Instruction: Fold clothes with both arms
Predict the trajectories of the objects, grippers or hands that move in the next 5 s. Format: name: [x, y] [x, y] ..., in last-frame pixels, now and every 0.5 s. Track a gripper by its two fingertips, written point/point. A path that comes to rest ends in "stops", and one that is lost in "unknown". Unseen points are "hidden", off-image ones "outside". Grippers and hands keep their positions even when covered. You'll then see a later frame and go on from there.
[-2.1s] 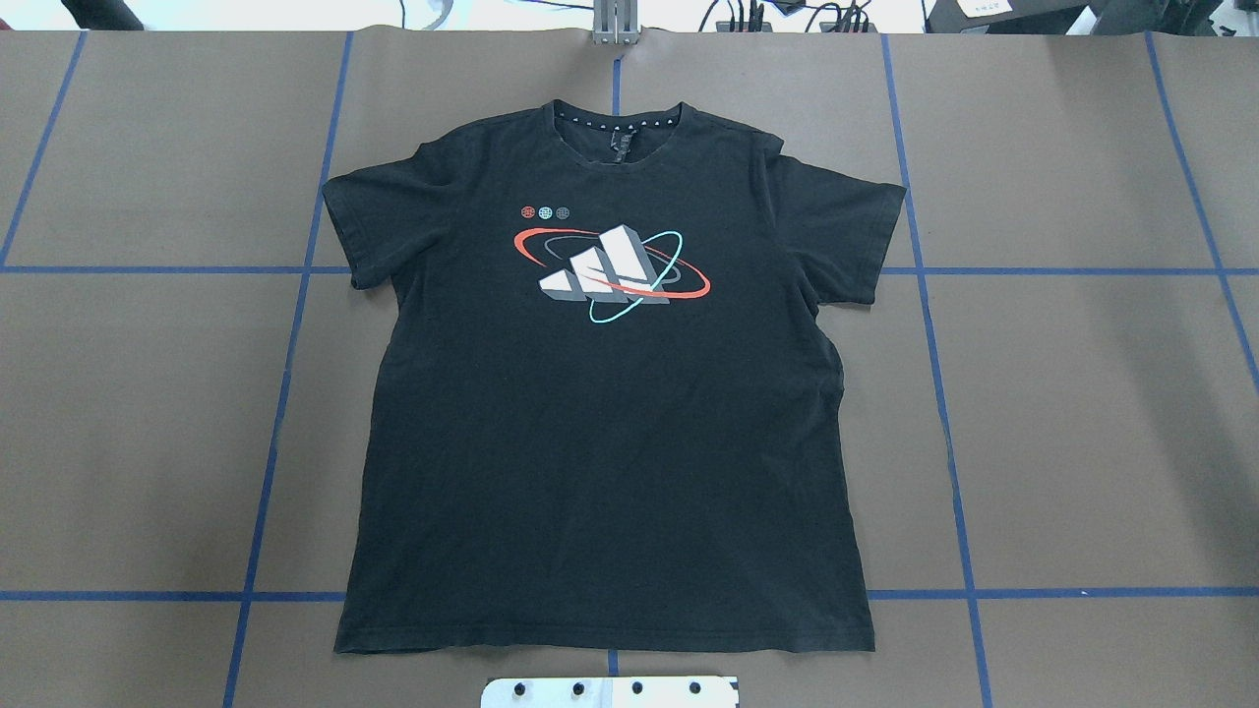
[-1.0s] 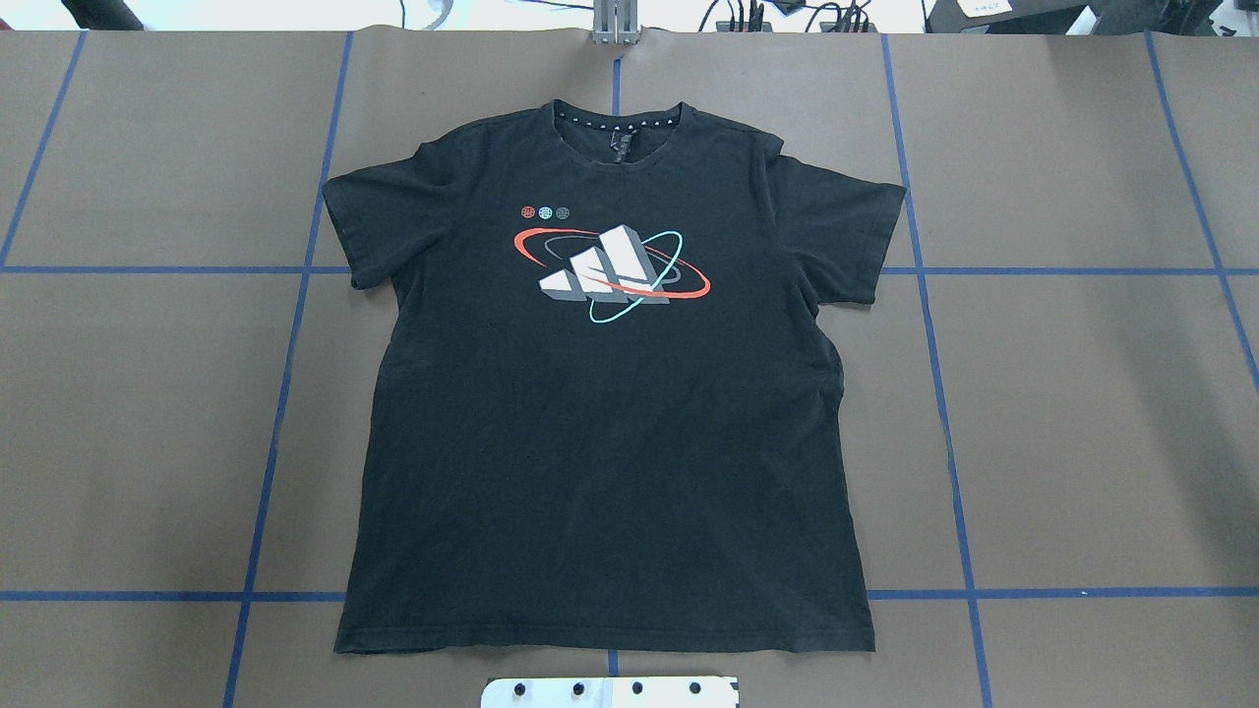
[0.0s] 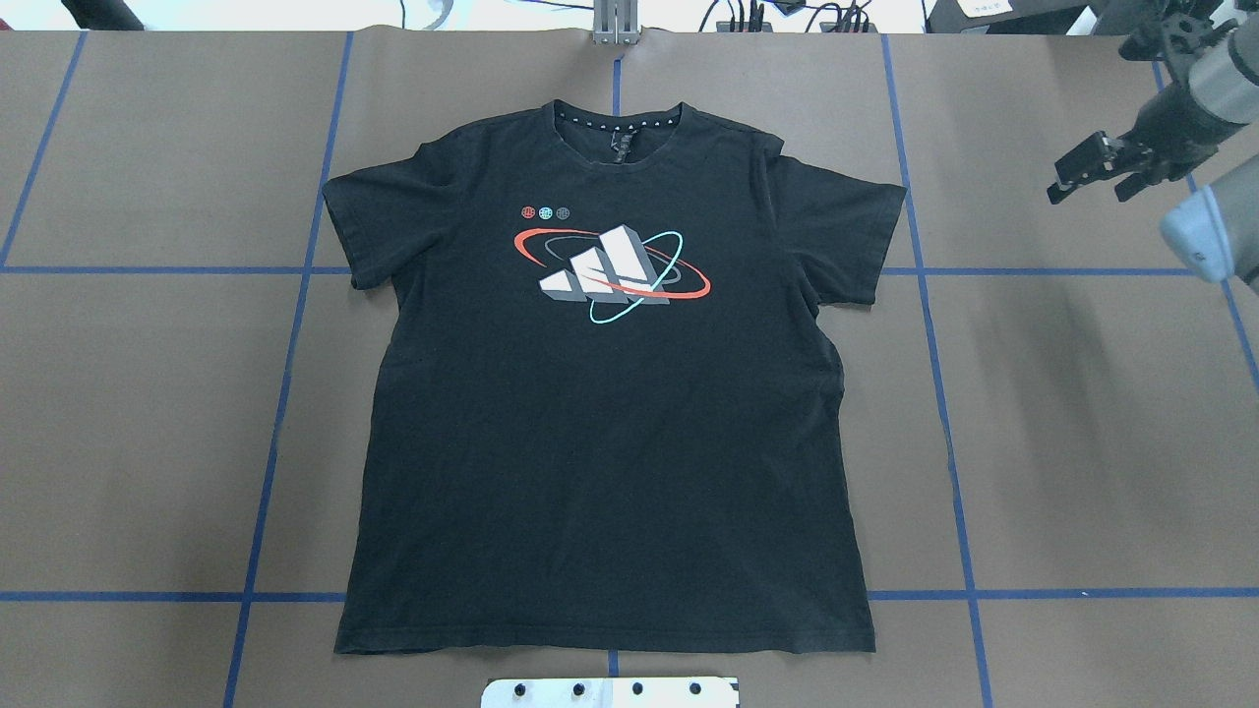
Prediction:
robot's right gripper: [1047, 197]/[1110, 195] [945, 172]/[1006, 170] [908, 178]/[965, 169] [891, 180]/[945, 171] [881, 187]/[932, 180] [880, 191]/[918, 185] [892, 194]/[905, 193] [893, 190]/[893, 190] [828, 170]/[828, 170] [727, 174]/[727, 174] [701, 184]/[703, 184]

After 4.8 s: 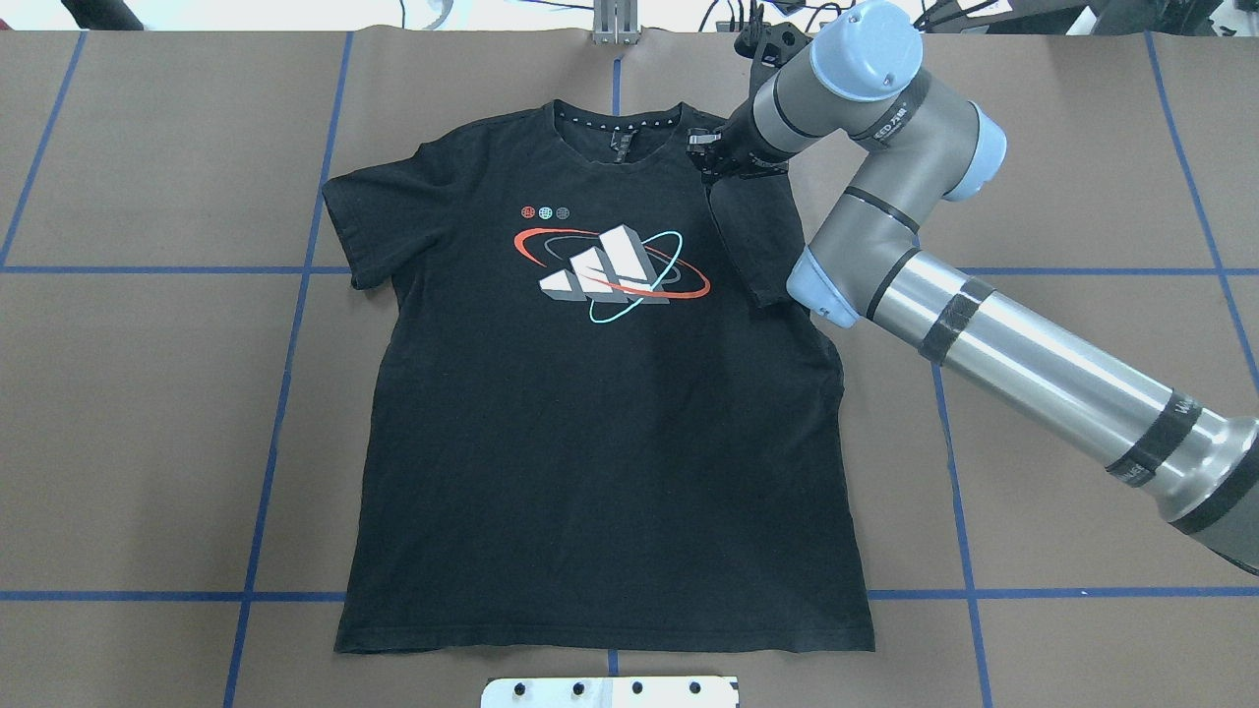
robot's left gripper: outside outside [75, 149]/[139, 163] [208, 158]/[262, 168] [266, 170]/[312, 172] [301, 187]/[332, 188] [312, 185]/[337, 186] [316, 184]/[340, 185] [322, 189]/[342, 190] [323, 181]/[323, 181] [313, 165]/[313, 165]
robot's right gripper: [705, 179]/[707, 179] [677, 191]/[703, 197] [683, 221]/[748, 237] [759, 268]/[825, 284] [773, 275]/[839, 290] [772, 278]/[838, 292] [772, 279]/[838, 294] [769, 283]/[835, 296] [766, 287]/[832, 300] stops

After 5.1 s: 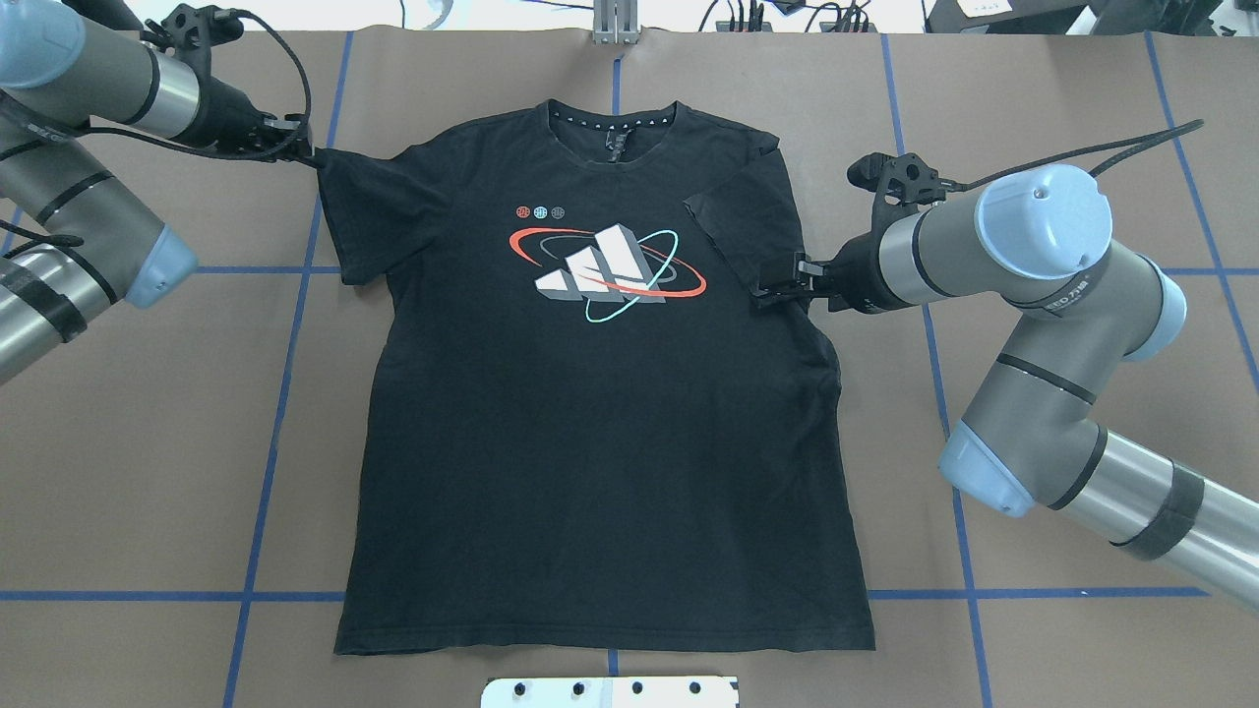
robot's left gripper: [326, 164]/[327, 164] [428, 172]/[428, 172] [500, 200]/[501, 200] [514, 202]/[516, 202] [482, 213]/[528, 193] [452, 228]/[501, 206] [431, 238]/[480, 216] [427, 251]/[476, 229] [421, 253]/[472, 231] stops
robot's right gripper: [761, 291]/[827, 303] [763, 293]/[829, 305] [766, 294]/[832, 306] [764, 292]/[830, 305] [756, 321]/[824, 341] [778, 439]/[851, 470] [813, 505]/[887, 543] [829, 538]/[901, 583] [827, 565]/[891, 620] [832, 587]/[887, 644] [839, 607]/[886, 661]

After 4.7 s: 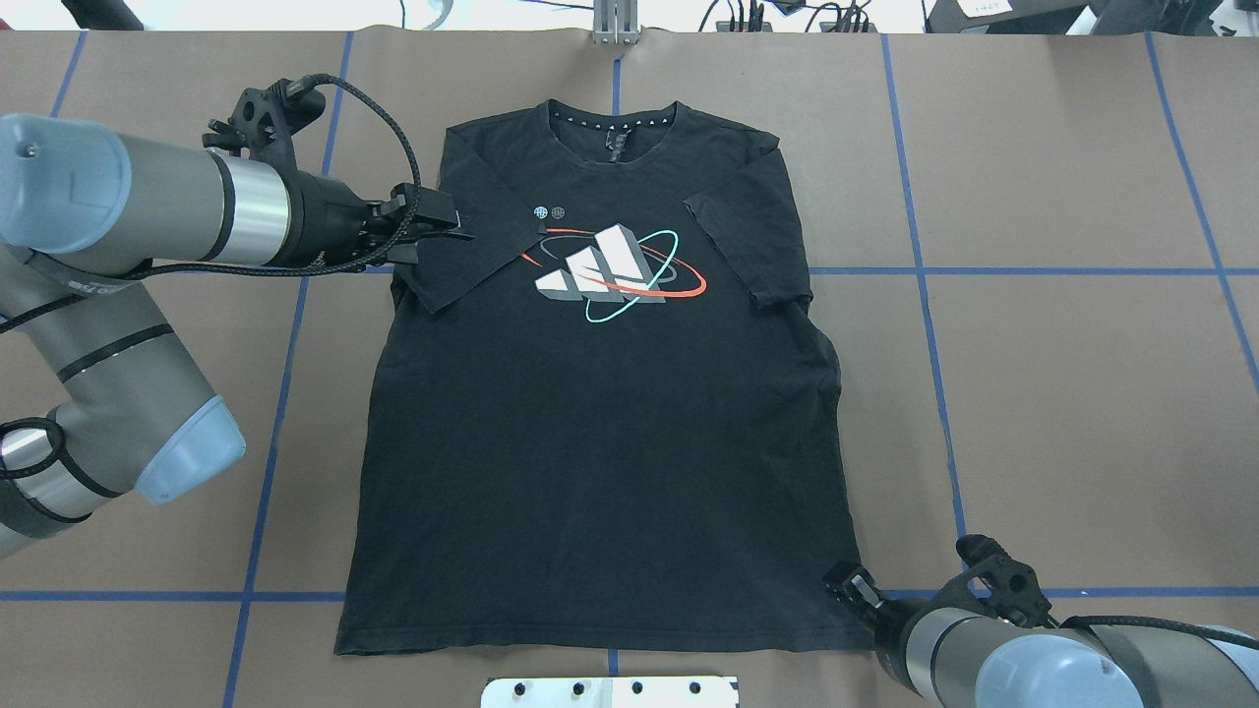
robot's left gripper: [418, 254]/[469, 231] [417, 255]/[470, 232] [412, 262]/[465, 240] [406, 268]/[459, 247] [401, 270]/[454, 249] [399, 269]/[452, 247] [399, 271]/[452, 249] [376, 357]/[429, 331] [304, 497]/[359, 465] [314, 596]/[363, 562] [317, 627]/[358, 600]
robot's right gripper: [836, 590]/[885, 646] [842, 618]/[889, 671] [852, 632]/[889, 673] [853, 637]/[884, 672] [855, 639]/[880, 666] [858, 637]/[878, 659] [867, 643]/[868, 643] stops

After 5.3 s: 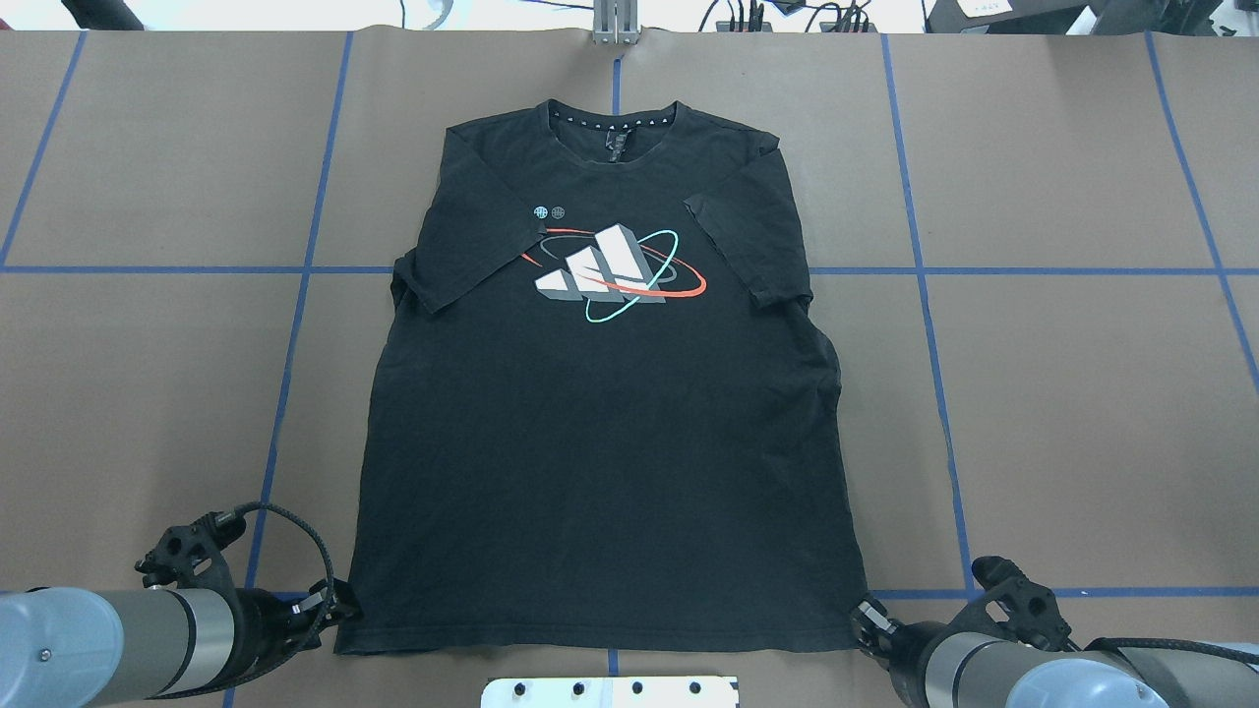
black printed T-shirt: [606, 389] [606, 389] [606, 389] [606, 389] [606, 389] [604, 394] [602, 406] [604, 382] [605, 318] [606, 295] [604, 269]
robot's left gripper: [318, 641]/[358, 616] [319, 655]/[354, 633] [323, 654]/[353, 635] [340, 645]/[340, 645] [338, 644]/[338, 644] [324, 648]/[324, 648] [310, 633]/[310, 633] [308, 519]/[308, 519] [305, 366]/[305, 366] [328, 236]/[328, 236] [344, 160]/[344, 160]
robot's right gripper: [866, 642]/[866, 642] [866, 642]/[866, 642] [866, 642]/[867, 642] [865, 641]/[865, 642] [863, 640]/[863, 640] [872, 650]/[873, 650] [887, 635]/[887, 635] [882, 495]/[882, 495] [900, 349]/[900, 350] [894, 247]/[894, 248] [859, 202]/[859, 203]

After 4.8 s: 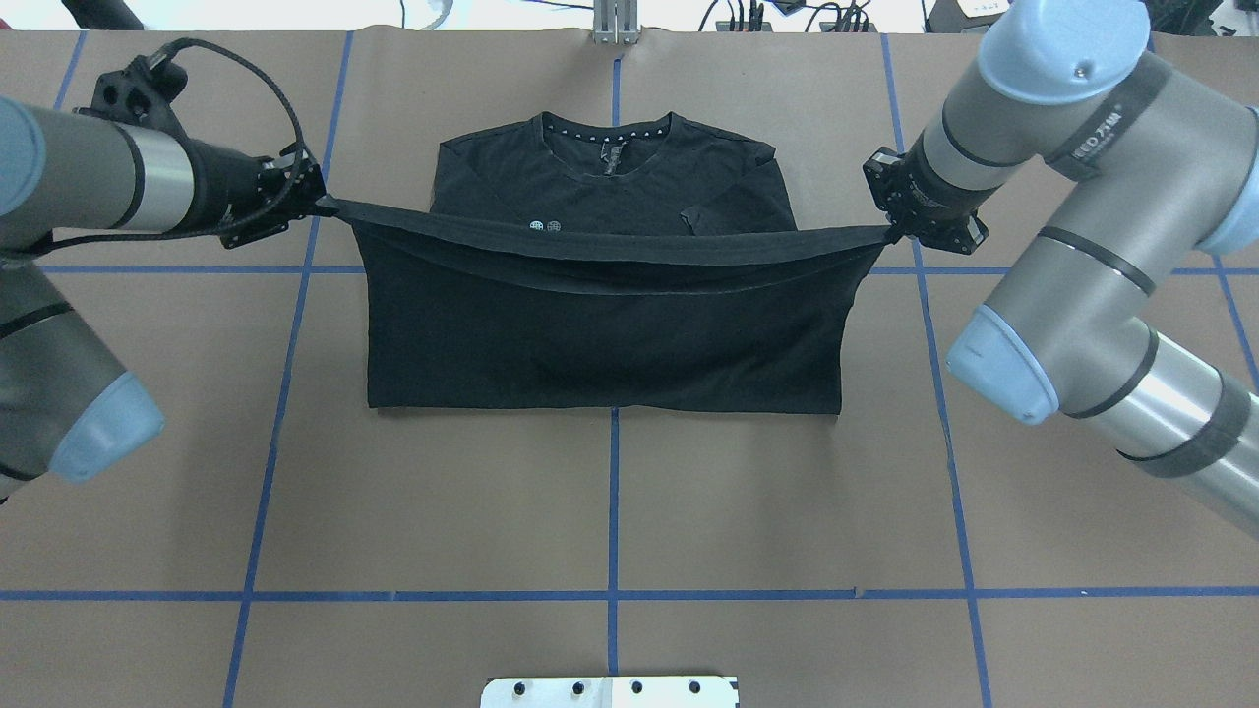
black printed T-shirt: [606, 273] [601, 261] [594, 256] [587, 252] [584, 246] stops
robot's left gripper: [339, 176]/[339, 176] [355, 147]/[355, 147] [349, 139]/[349, 139] [344, 143]/[344, 143] [346, 131]/[346, 131] [346, 123]/[358, 112] [341, 114]/[365, 90] [340, 110]/[365, 85] [328, 117]/[353, 91] stops
robot's right gripper: [876, 216]/[876, 216] [840, 183]/[840, 183] [818, 164]/[819, 164] [798, 145]/[798, 145] [799, 140]/[799, 140] [788, 135]/[790, 136] [755, 142]/[785, 170] [773, 252]/[809, 285] [779, 285]/[815, 327] [780, 310]/[814, 351] [783, 331]/[816, 369]

